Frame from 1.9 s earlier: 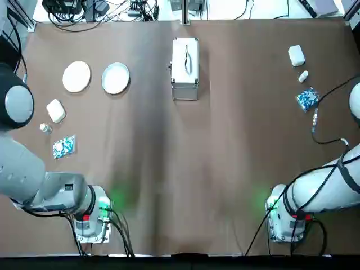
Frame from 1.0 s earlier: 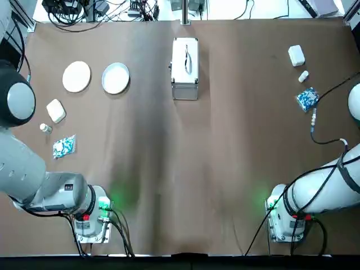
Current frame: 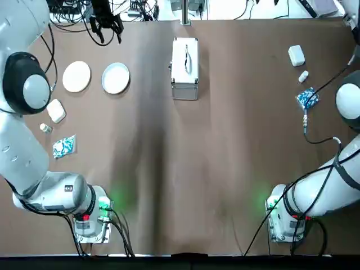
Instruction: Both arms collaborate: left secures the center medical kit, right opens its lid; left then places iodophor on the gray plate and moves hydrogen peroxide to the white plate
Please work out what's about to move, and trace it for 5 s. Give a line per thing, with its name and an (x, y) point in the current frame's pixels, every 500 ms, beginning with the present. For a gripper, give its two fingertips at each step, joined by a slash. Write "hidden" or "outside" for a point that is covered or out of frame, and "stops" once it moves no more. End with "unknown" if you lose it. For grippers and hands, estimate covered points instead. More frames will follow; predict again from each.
left gripper: (103, 43)/(120, 43) (115, 54)/(131, 48) (129, 63)/(141, 51) (142, 64)/(150, 50) (154, 65)/(157, 50) (160, 68)/(163, 53) (166, 71)/(168, 56) (168, 72)/(170, 59) (170, 74)/(171, 62) (171, 73)/(172, 66) (171, 72)/(172, 68)
right gripper: (257, 3)/(276, 5) (230, 16)/(247, 20) (205, 28)/(221, 33) (193, 39)/(206, 44) (185, 47)/(195, 52) (184, 48)/(194, 52) (183, 49)/(193, 52) (183, 49)/(192, 53) (183, 49)/(192, 53) (183, 52)/(192, 55) (183, 55)/(190, 58)

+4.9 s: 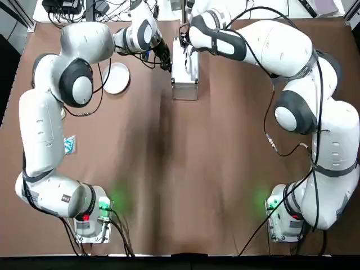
silver medical kit lid with handle: (185, 61) (185, 61) (185, 61) (185, 61) (186, 61) (186, 58) (187, 57) (189, 56) (192, 54) (198, 52) (203, 51)
right gripper: (183, 54)/(191, 57) (183, 58)/(189, 60) (184, 59)/(188, 60) (185, 60)/(187, 61) (186, 60)/(188, 60) (187, 58)/(189, 58) (189, 57)/(191, 57) (192, 55)/(194, 56) (196, 54)/(198, 54) (204, 53)/(206, 54) (209, 53)/(212, 54)

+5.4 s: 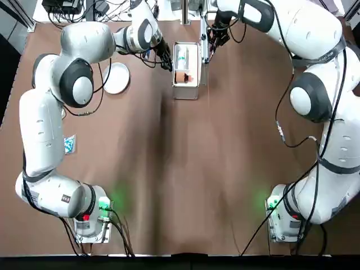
left gripper: (172, 72)/(172, 68) (172, 72)/(172, 68) (171, 73)/(172, 65) (164, 62)/(165, 48) (164, 61)/(166, 45) (174, 70)/(176, 53) (180, 82)/(181, 67) (183, 84)/(184, 69) (185, 83)/(186, 70) (186, 86)/(187, 74) (186, 86)/(187, 74)
right gripper: (211, 53)/(214, 54) (219, 50)/(225, 51) (230, 43)/(238, 44) (248, 28)/(261, 31) outside outside outside outside outside outside outside

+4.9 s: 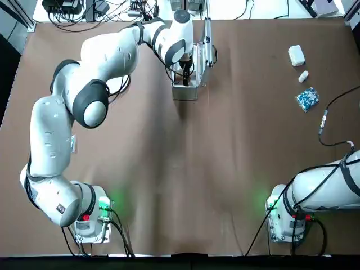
brown iodophor bottle with orange cap: (183, 78) (183, 78) (183, 78) (183, 78) (183, 79) (183, 76) (182, 68) (169, 51) (152, 37) (132, 28) (119, 27)
left gripper: (186, 86)/(187, 74) (186, 86)/(187, 74) (186, 86)/(187, 74) (186, 86)/(187, 75) (187, 84)/(187, 76) (186, 81)/(187, 73) (185, 73)/(186, 65) (174, 54)/(173, 46) (156, 39)/(156, 31) (135, 30)/(135, 21) (121, 29)/(122, 20)

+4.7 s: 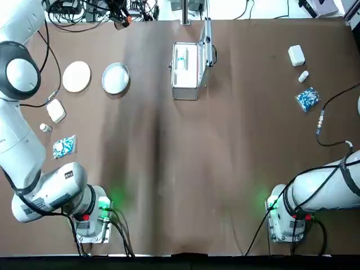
brown iodophor bottle with orange cap: (122, 24) (116, 30) (112, 34) (108, 37) (104, 47) (106, 54) (107, 61) (110, 67) (112, 70) (113, 72) (114, 74)
left gripper: (124, 25)/(125, 17) (119, 31)/(120, 22) (113, 35)/(115, 26) (107, 39)/(110, 29) (102, 48)/(105, 39) (103, 56)/(106, 47) (104, 63)/(108, 54) (107, 69)/(110, 60) (109, 71)/(112, 63) (110, 73)/(113, 65) (110, 76)/(114, 64)

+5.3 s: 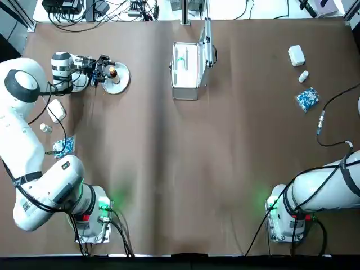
left gripper: (110, 79)/(115, 64) (107, 67)/(112, 51) (109, 51)/(115, 35) (125, 43)/(132, 26) (149, 47)/(159, 29) (156, 55)/(168, 40) (160, 54)/(174, 42) (166, 56)/(181, 46) (170, 58)/(185, 49) (170, 61)/(185, 53) (170, 63)/(186, 57)

